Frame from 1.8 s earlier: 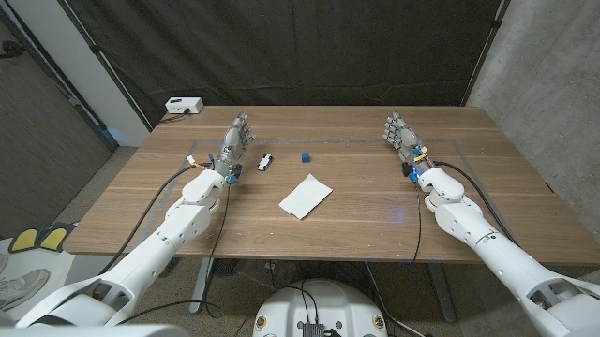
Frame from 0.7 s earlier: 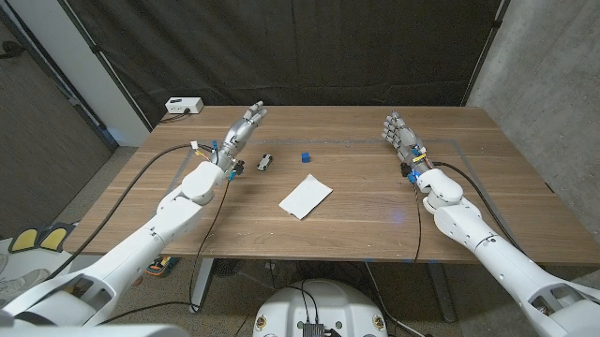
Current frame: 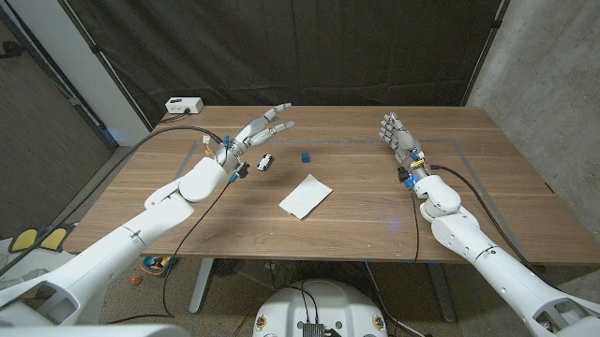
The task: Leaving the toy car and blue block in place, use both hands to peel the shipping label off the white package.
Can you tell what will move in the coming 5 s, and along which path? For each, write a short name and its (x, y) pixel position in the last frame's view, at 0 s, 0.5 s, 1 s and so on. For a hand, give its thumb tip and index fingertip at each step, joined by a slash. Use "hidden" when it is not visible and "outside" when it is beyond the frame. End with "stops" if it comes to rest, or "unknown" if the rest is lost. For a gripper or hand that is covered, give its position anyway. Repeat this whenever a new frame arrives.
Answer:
white folded paper napkin: (306, 197) (306, 197) (306, 197) (306, 197) (306, 197) (306, 197) (306, 197) (306, 197) (306, 196) (301, 192) (294, 186)
left robot hand: (293, 124)/(290, 105) (309, 142)/(307, 118) (313, 162)/(314, 136) (305, 180)/(310, 156) (297, 188)/(306, 168) (292, 194)/(304, 178) (290, 201)/(301, 181) (289, 206)/(300, 185) (289, 207)/(301, 186) (291, 200)/(301, 183) (294, 191)/(303, 179)
right robot hand: (381, 134)/(390, 114) (382, 137)/(391, 118) (382, 139)/(391, 122) (382, 141)/(391, 124) stops

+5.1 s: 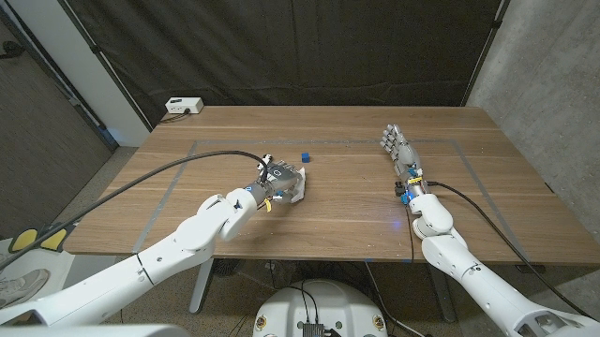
white folded paper napkin: (292, 185) (295, 160) (302, 145) (313, 138) (320, 137) (326, 135) (332, 134) (335, 133) (339, 133) (343, 131) (345, 130)
left robot hand: (294, 189)/(303, 178) (298, 157)/(304, 146) (306, 140)/(313, 129) (317, 134)/(324, 123) (324, 132)/(331, 122) (330, 130)/(338, 121) (336, 129)/(345, 120) (341, 129)/(349, 120) (345, 128)/(352, 120) (347, 126)/(356, 118) (348, 128)/(358, 117)
right robot hand: (382, 143)/(390, 126) (378, 141)/(383, 128) (376, 141)/(380, 129) (374, 140)/(377, 129) (372, 136)/(376, 128) (371, 132)/(374, 126) (368, 128)/(371, 125) (364, 127)/(368, 125) (358, 126)/(363, 124) (353, 130)/(359, 125) (352, 130)/(358, 125)

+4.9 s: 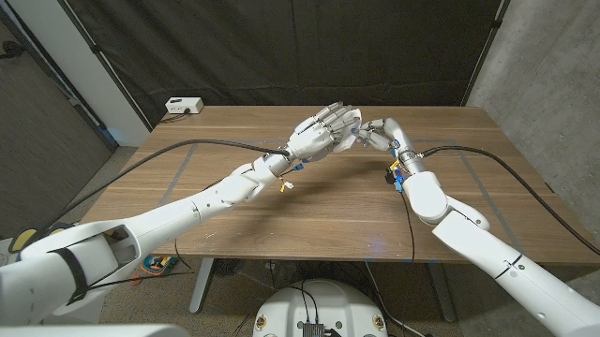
white folded paper napkin: (345, 130) (344, 129) (347, 130) (355, 126) (360, 126) (362, 126) (360, 126) (357, 125) (353, 123) stops
left robot hand: (349, 126)/(358, 118) (344, 137)/(355, 116) (339, 142)/(346, 116) (335, 128)/(336, 103) (320, 112)/(320, 93) (312, 110)/(308, 100) (315, 110)/(311, 104) (323, 111)/(322, 105) (330, 114)/(332, 108) (335, 115)/(337, 108) (336, 114)/(340, 107)
right robot hand: (352, 131)/(358, 125) (352, 128)/(357, 123) (352, 126)/(357, 123) (360, 122)/(364, 120) (367, 122)/(370, 121) (371, 122)/(373, 121) (371, 122)/(373, 120) (369, 121)/(371, 118) (365, 118)/(368, 116) stops

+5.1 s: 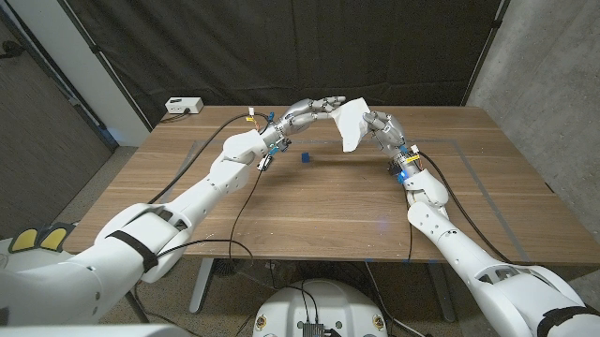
white folded paper napkin: (352, 123) (357, 121) (349, 118) (340, 116) (337, 115) (344, 117) (350, 119) (354, 122) (357, 123) (355, 115) (354, 107)
left robot hand: (337, 114)/(340, 107) (338, 112)/(341, 103) (333, 110)/(335, 100) (327, 107)/(329, 98) (327, 107)/(329, 97) (335, 108)/(338, 98) (342, 110)/(345, 99) (346, 112)/(350, 102) (348, 114)/(352, 103) (342, 110)/(345, 101) (335, 107)/(338, 98)
right robot hand: (364, 116)/(367, 114) (367, 112)/(367, 109) (372, 112)/(372, 111) (378, 111)/(377, 113) (376, 111)/(376, 113) (360, 112)/(367, 110) (350, 113)/(361, 108) (352, 114)/(362, 109) (354, 115)/(363, 110) (359, 118)/(367, 110) (364, 121)/(370, 110)

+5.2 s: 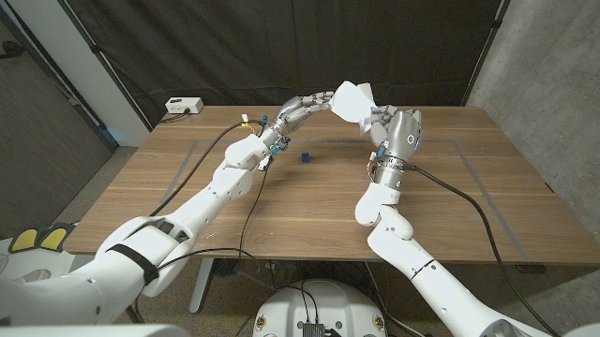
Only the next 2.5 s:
white folded paper napkin: (353, 104) (350, 103) (348, 102) (345, 117) (339, 141) (334, 166)
left robot hand: (333, 106)/(336, 97) (323, 103)/(325, 96) (317, 102)/(320, 95) stops
right robot hand: (366, 122)/(371, 110) (377, 117)/(378, 110) (382, 115)/(382, 110) (379, 112)/(384, 107) (374, 108)/(385, 103) (369, 105)/(386, 98)

